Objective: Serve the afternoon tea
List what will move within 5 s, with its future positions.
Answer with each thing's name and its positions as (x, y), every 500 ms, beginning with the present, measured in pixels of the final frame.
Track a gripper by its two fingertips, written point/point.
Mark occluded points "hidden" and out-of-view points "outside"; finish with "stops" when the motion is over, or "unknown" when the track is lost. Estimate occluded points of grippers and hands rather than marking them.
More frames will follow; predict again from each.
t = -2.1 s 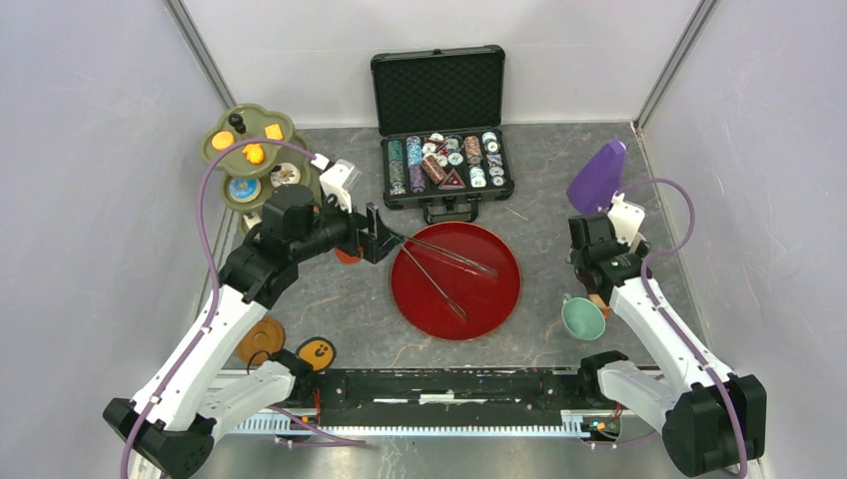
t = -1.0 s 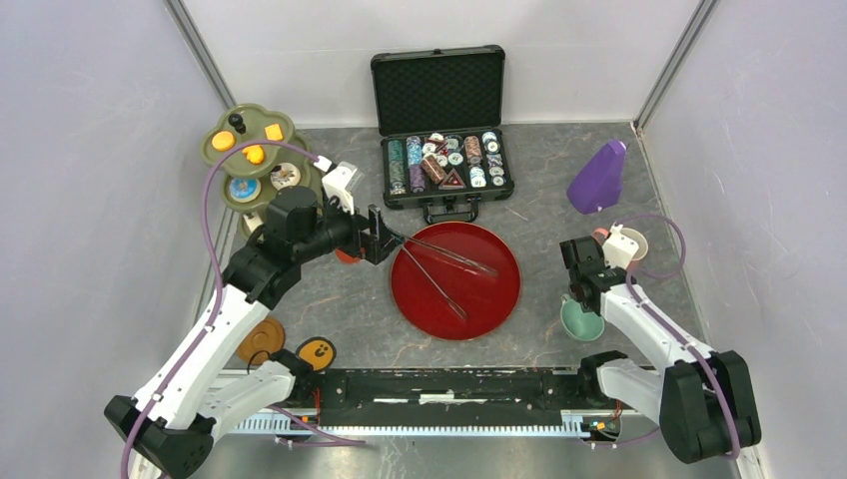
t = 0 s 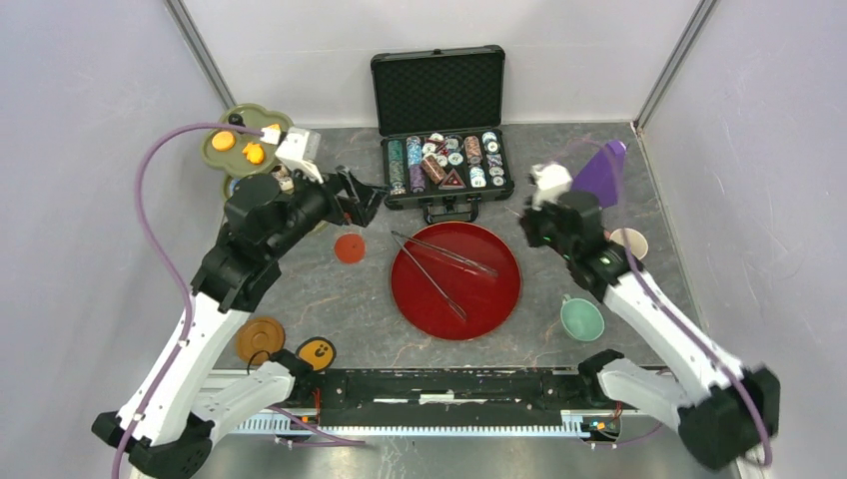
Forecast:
robot's left gripper: (351, 177)/(386, 186) (239, 205)/(276, 195) (234, 205)/(271, 193) (234, 205)/(271, 193) (234, 205)/(271, 193) (237, 204)/(274, 193) (238, 204)/(275, 192) (238, 204)/(275, 192) (251, 200)/(290, 185) (255, 228)/(297, 216) (257, 241)/(299, 233)
robot's right gripper: (521, 219)/(524, 218) (359, 223)/(361, 220) (337, 241)/(338, 238) (337, 243)/(339, 240) (341, 247)/(342, 245) (340, 250)/(342, 247) (337, 253)/(343, 243) (332, 253)/(343, 236) (394, 277)/(412, 252) (343, 348)/(353, 314) (315, 354)/(324, 321)

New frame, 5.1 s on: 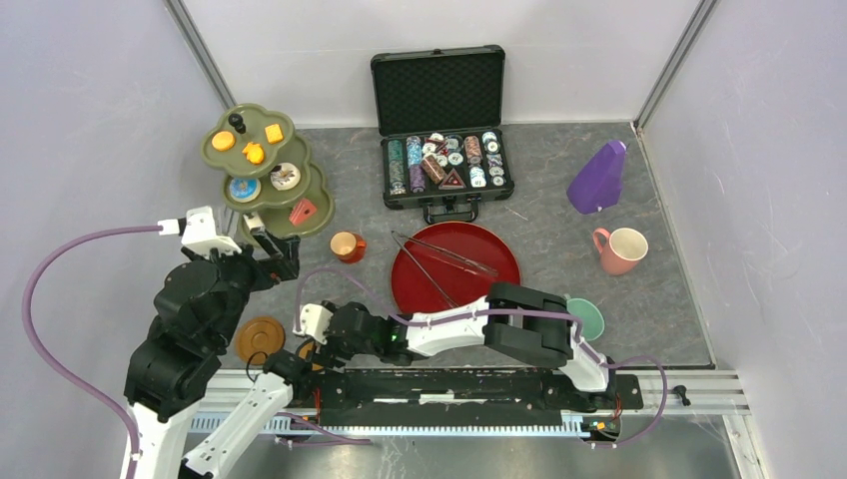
yellow coaster with black rim: (315, 353) (320, 332) (331, 303) (337, 292) hidden (332, 284) hidden hidden hidden hidden (318, 263)
robot's left gripper: (255, 242)/(297, 234) (255, 244)/(296, 236) (259, 245)/(301, 237) (300, 299)/(335, 281) (342, 315)/(364, 300) (351, 301)/(362, 291) (334, 287)/(346, 277) (327, 280)/(336, 272) (328, 273)/(336, 265) (341, 270)/(361, 251) (363, 263)/(383, 250)
robot's right gripper: (318, 355)/(327, 322) (322, 339)/(333, 314) (340, 299)/(357, 274) (427, 267)/(461, 242) (474, 271)/(512, 254) (479, 275)/(517, 258) (482, 276)/(520, 260) (481, 280)/(519, 263) (486, 280)/(525, 264) (522, 261)/(563, 257) (570, 277)/(605, 299)

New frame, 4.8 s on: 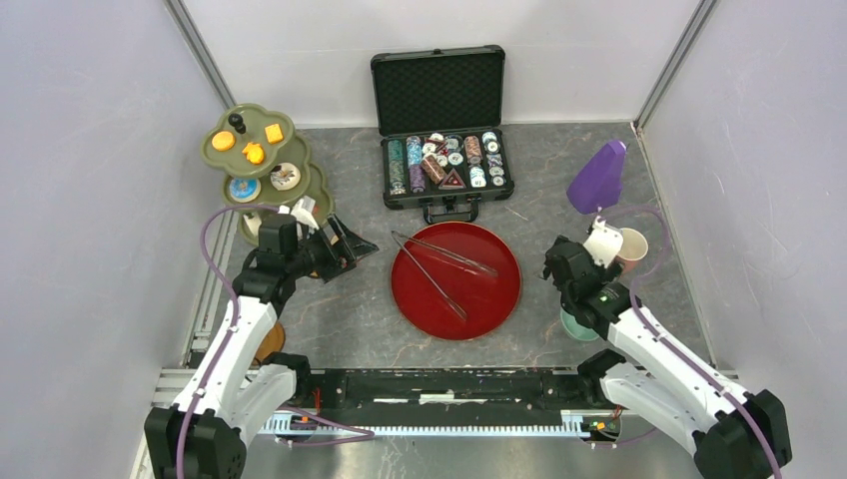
mint green cup: (582, 318) (582, 318) (582, 318) (582, 318) (575, 305) (529, 264) (485, 275) (465, 283) (407, 272) (317, 253) (314, 251)
robot's left gripper: (356, 262)/(376, 248) (369, 264)/(388, 253) (370, 262)/(389, 251) (367, 259)/(386, 250) (368, 257)/(387, 247) (418, 263)/(442, 264) (437, 265)/(460, 271) (447, 272)/(455, 275) (430, 273)/(430, 273) (298, 269)/(298, 269) (305, 265)/(305, 265)
robot's right gripper: (554, 263)/(592, 280) (585, 281)/(619, 308) (591, 296)/(625, 319) (584, 322)/(611, 339) (592, 317)/(593, 318) (545, 261)/(548, 262) (483, 268)/(485, 267) (475, 272)/(477, 271) (457, 276)/(486, 260) (498, 251)/(539, 239) (506, 260)/(547, 250)

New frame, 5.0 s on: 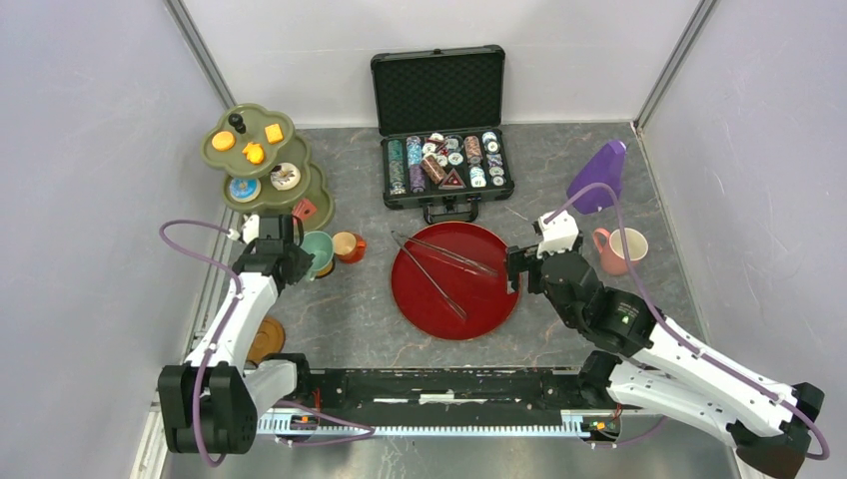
brown wooden coaster: (261, 340) (261, 340) (261, 340) (261, 340) (261, 340) (261, 340) (262, 332) (267, 308) (275, 287) stops
robot's left gripper: (306, 265)/(306, 265) (300, 266)/(300, 266) (301, 273)/(304, 269) (294, 277)/(307, 254) (255, 318)/(273, 283) (255, 349)/(259, 313) (262, 329)/(263, 300) (268, 292)/(268, 273) (273, 281)/(273, 264) (267, 272)/(270, 237) (291, 259)/(311, 230)
robot's right gripper: (506, 260)/(548, 250) (513, 263)/(555, 255) (513, 269)/(555, 262) (511, 273)/(552, 265) (506, 276)/(546, 265) (506, 273)/(546, 261) (504, 272)/(545, 261) (504, 273)/(544, 262) (505, 273)/(545, 263) (506, 274)/(547, 263) (548, 235)/(590, 235)

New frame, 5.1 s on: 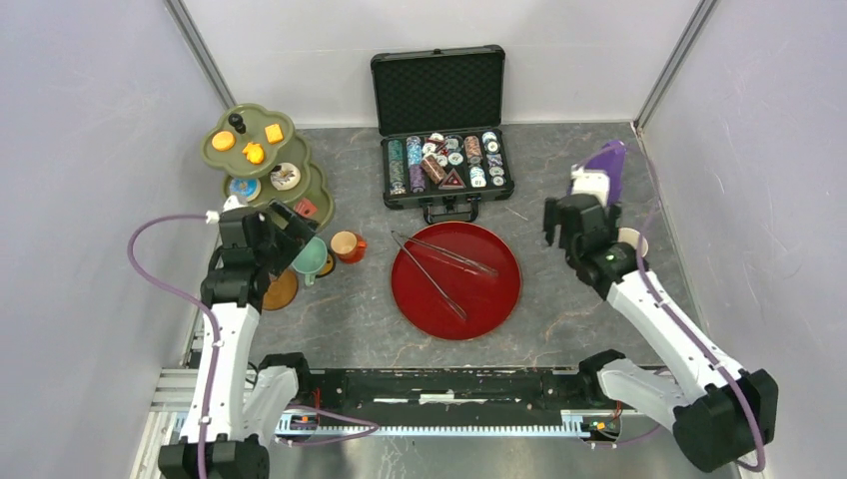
pink mug: (622, 250) (622, 250) (615, 256) (567, 260) (480, 274) (472, 274) (463, 273) (449, 270) hidden hidden hidden
robot's left gripper: (295, 251)/(318, 224) (366, 251)/(385, 253) (371, 261)/(390, 270) (398, 268)/(413, 286) (438, 286)/(460, 323) (445, 284)/(462, 310) (450, 288)/(454, 294) (431, 283)/(434, 287) (299, 238)/(303, 238) (260, 275)/(263, 273) (269, 287)/(272, 284)
robot's right gripper: (558, 227)/(601, 230) (627, 243)/(660, 268) (629, 263)/(636, 268) (578, 243)/(579, 243) (490, 272)/(491, 271) (482, 272)/(483, 271) (483, 271)/(484, 271) (471, 263)/(498, 259) (504, 232)/(540, 228) (510, 244)/(546, 240) (514, 247)/(552, 243)

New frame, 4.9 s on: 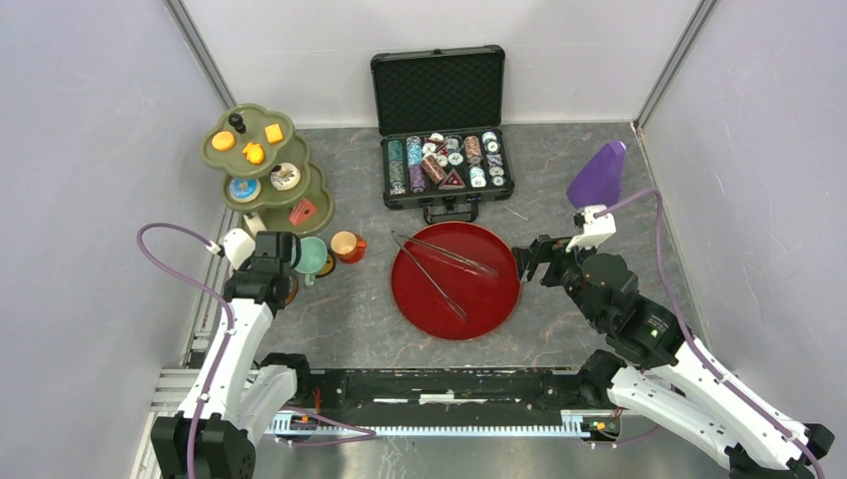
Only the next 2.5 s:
robot's left gripper: (268, 287)/(270, 284) (272, 291)/(274, 288) (274, 289)/(277, 286) (274, 288)/(278, 283) (266, 288)/(284, 266) (255, 251)/(282, 221)
robot's right gripper: (514, 247)/(552, 242) (515, 249)/(554, 244) (516, 249)/(556, 244) (516, 250)/(556, 245) (519, 252)/(559, 247) (553, 237)/(601, 234)

